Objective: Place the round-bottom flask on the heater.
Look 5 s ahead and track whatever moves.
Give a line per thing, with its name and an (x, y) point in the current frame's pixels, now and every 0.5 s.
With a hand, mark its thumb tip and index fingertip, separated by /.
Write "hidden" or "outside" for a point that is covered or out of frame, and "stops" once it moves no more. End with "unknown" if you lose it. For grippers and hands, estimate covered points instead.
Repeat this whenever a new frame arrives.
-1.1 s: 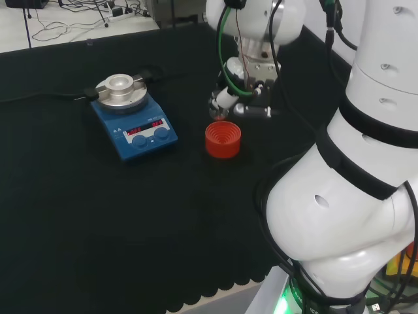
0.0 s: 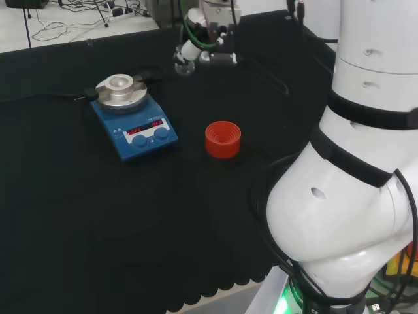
clear glass round-bottom flask: (184, 63) (159, 63) (146, 62) (138, 63) (127, 65) (118, 66) (117, 70) (117, 73) (118, 76) stops
robot hand: (179, 60)/(180, 50) (155, 60)/(155, 50) (143, 58)/(142, 49) (135, 59)/(133, 49) (125, 61)/(123, 51) (116, 62)/(113, 53) (114, 65)/(112, 55) (115, 68)/(112, 58) (115, 71)/(113, 62) stops

